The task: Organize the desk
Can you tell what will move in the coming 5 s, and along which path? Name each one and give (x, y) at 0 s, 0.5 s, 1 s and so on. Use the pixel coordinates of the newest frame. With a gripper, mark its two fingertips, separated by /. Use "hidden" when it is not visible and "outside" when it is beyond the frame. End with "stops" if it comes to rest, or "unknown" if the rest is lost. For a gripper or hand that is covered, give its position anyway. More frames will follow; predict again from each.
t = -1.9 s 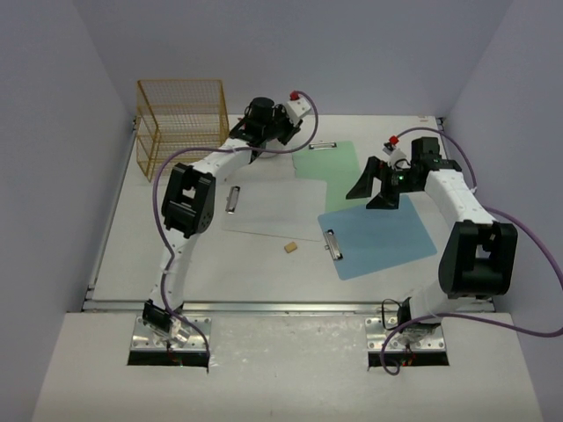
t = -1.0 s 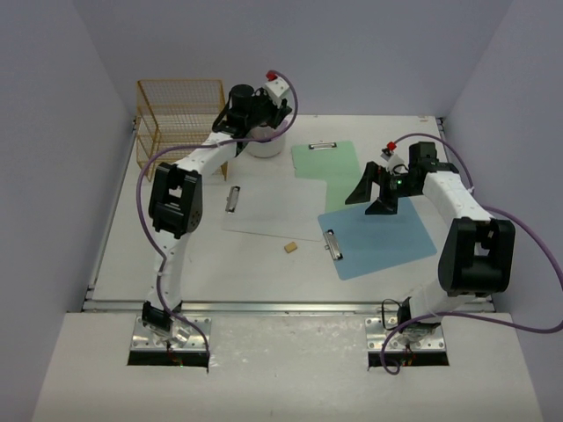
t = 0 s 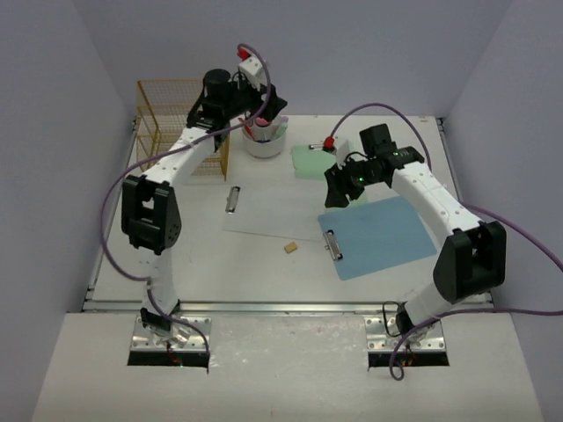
small tan eraser: (290, 247) (290, 247) (290, 247) hidden hidden hidden hidden (284, 98) (283, 103) (281, 110) (280, 110)
robot's left gripper: (270, 86)/(284, 98) (207, 126)/(229, 150) (200, 151)/(221, 164) (200, 152)/(220, 162) (199, 151)/(219, 160) (199, 153)/(219, 161) (199, 155)/(218, 161) stops
robot's right gripper: (326, 203)/(335, 195) (292, 232)/(289, 224) (296, 247)/(291, 239) (293, 254)/(286, 243) (292, 253)/(290, 250) (272, 146)/(272, 144) (277, 95)/(278, 94) (281, 94)/(283, 93) (280, 99)/(282, 98) (279, 108)/(281, 107) (276, 109)/(278, 108)

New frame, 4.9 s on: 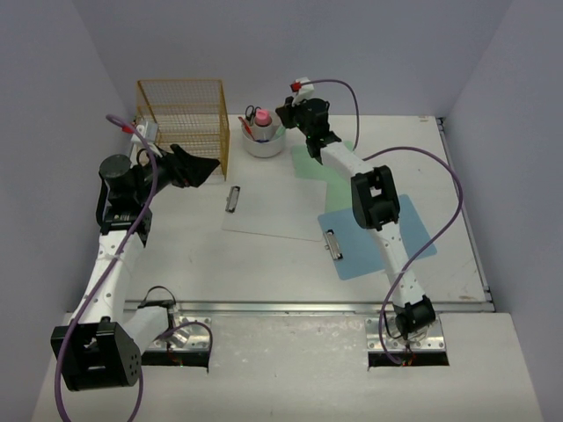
blue clipboard: (376, 236) (376, 236) (376, 236) (376, 236) (376, 236) (376, 236) (376, 236) (376, 236) (350, 232) (334, 239) (330, 245)
robot's left gripper: (197, 157)/(217, 162) (197, 159)/(216, 163) (196, 159)/(216, 163) (183, 154)/(209, 163) (177, 165)/(205, 174) (173, 173)/(203, 179) (173, 176)/(202, 182) (174, 176)/(203, 182) (224, 185)/(236, 220) (275, 241)/(260, 265) (300, 252)/(285, 268)
robot's right gripper: (278, 108)/(279, 108) (269, 110)/(278, 106) (270, 105)/(278, 101) (321, 119)/(333, 110) (349, 247)/(363, 244) (328, 251)/(345, 247) (328, 249)/(344, 244) (330, 248)/(336, 246) (310, 237)/(315, 236) (301, 247)/(305, 246) (297, 250)/(301, 249)

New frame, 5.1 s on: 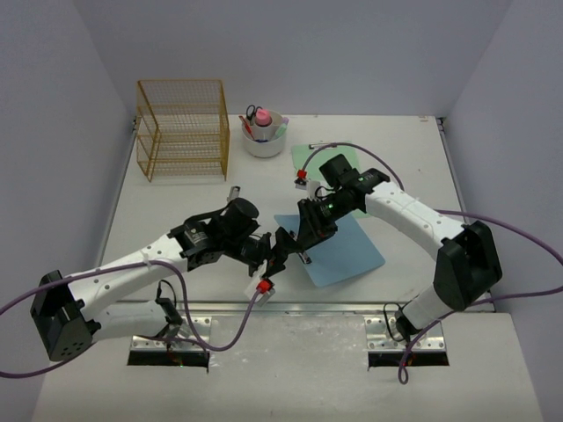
blue clipboard: (329, 246) (336, 238) (348, 220) (348, 210) (348, 205) (346, 199) (322, 183) (271, 93) (210, 43) (176, 62) (162, 80)
robot's left gripper: (301, 252)/(287, 267) (304, 237)/(294, 262) (292, 201)/(307, 216) (310, 197)/(322, 202) (308, 201)/(318, 205) (312, 197)/(313, 197) (295, 188)/(296, 189) (219, 141)/(220, 142) (187, 48)/(188, 49) (136, 66)/(137, 68) (134, 90)/(134, 91)
robot's right gripper: (297, 250)/(301, 249) (301, 237)/(305, 237) (314, 201)/(319, 202) (312, 194)/(317, 196) (311, 193)/(317, 195) (309, 189)/(314, 191) (303, 173)/(328, 174) (358, 145)/(390, 138) (339, 166)/(367, 159) (335, 178)/(362, 171) (334, 180)/(361, 173)

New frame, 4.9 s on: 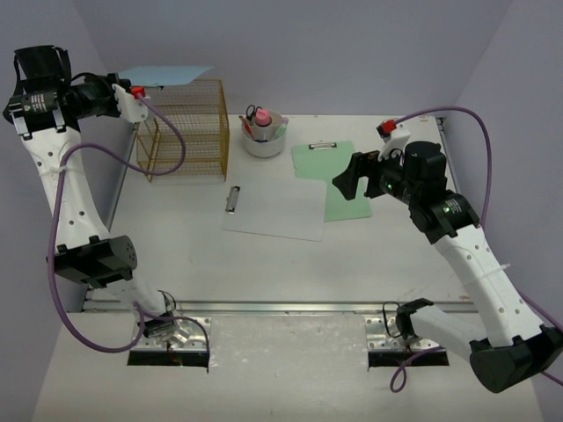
blue clipboard: (161, 76) (167, 99) (172, 109) (175, 111) (179, 101) stops
robot's left gripper: (130, 83)/(130, 85) (136, 103)/(136, 104) (140, 109)/(140, 110) (142, 87)/(155, 121) (132, 46)/(155, 77) (109, 12)/(146, 32) (130, 47)/(166, 61) (139, 98)/(171, 115) (212, 216)/(234, 222) (221, 214)/(234, 215) (224, 199)/(236, 200)
robot's right gripper: (335, 179)/(362, 172) (334, 180)/(361, 173) (333, 181)/(359, 174) (332, 185)/(358, 178) (331, 185)/(357, 179) (330, 186)/(355, 180) (332, 189)/(358, 182) (332, 195)/(343, 191) (332, 195)/(345, 193) (334, 200)/(349, 197) (335, 202)/(351, 198)

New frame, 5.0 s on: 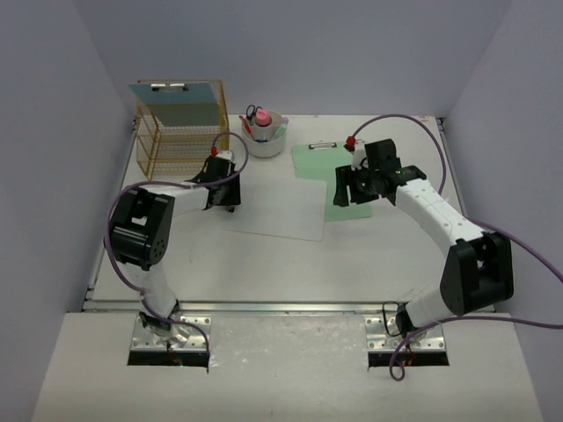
white clipboard: (275, 207) (279, 207) (270, 200) (246, 175) (193, 126) (173, 99) (167, 86) (165, 86) (170, 105) (173, 105) (174, 110)
robot's left gripper: (224, 199)/(236, 200) (234, 201)/(238, 202) (221, 181)/(226, 183) (190, 137)/(196, 142) (171, 95)/(175, 100) (160, 65)/(163, 71) (159, 52)/(161, 56) (154, 54)/(155, 58) (156, 71)/(163, 91) (138, 56)/(157, 83) (144, 69)/(154, 83)
robot's right gripper: (335, 202)/(351, 198) (336, 200)/(353, 196) (338, 198)/(355, 194) (338, 196)/(359, 192) (335, 199)/(361, 194) (338, 198)/(364, 194) (337, 200)/(363, 196) (337, 195)/(363, 192) (337, 180)/(363, 175) (326, 138)/(346, 133) (322, 150)/(341, 147)

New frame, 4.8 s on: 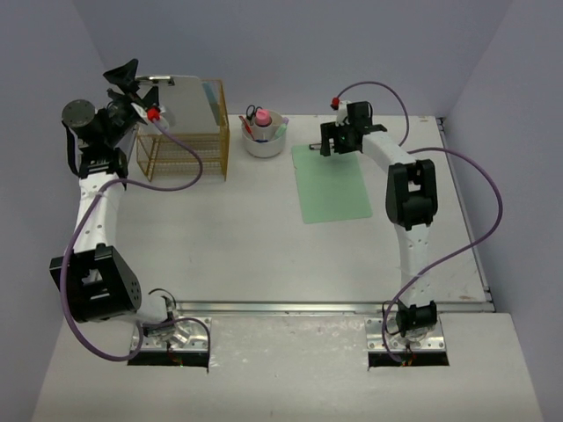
white clipboard: (173, 105) (174, 117) (176, 128) (177, 129) (178, 128) (174, 129) stops
green clipboard: (331, 182) (331, 182) (331, 182) (331, 182) (331, 182) (331, 182) (329, 201) (328, 246) (328, 264) stops
robot's left gripper: (138, 62)/(154, 84) (151, 78)/(158, 91) (166, 108)/(170, 139) (173, 131)/(180, 161) (157, 116)/(175, 146) (151, 105)/(177, 140) (150, 103)/(178, 139) (224, 108)/(239, 145) (301, 164)/(306, 186) (322, 204)/(321, 221) (325, 210)/(324, 225)
robot's right gripper: (322, 151)/(341, 147) (323, 143)/(342, 139) (324, 138)/(344, 134) (326, 134)/(343, 130) (317, 144)/(329, 141) (317, 128)/(324, 125) (320, 145)/(320, 145) (322, 210)/(322, 210) (367, 124)/(387, 130) (409, 155)/(427, 166) (407, 154)/(425, 164)

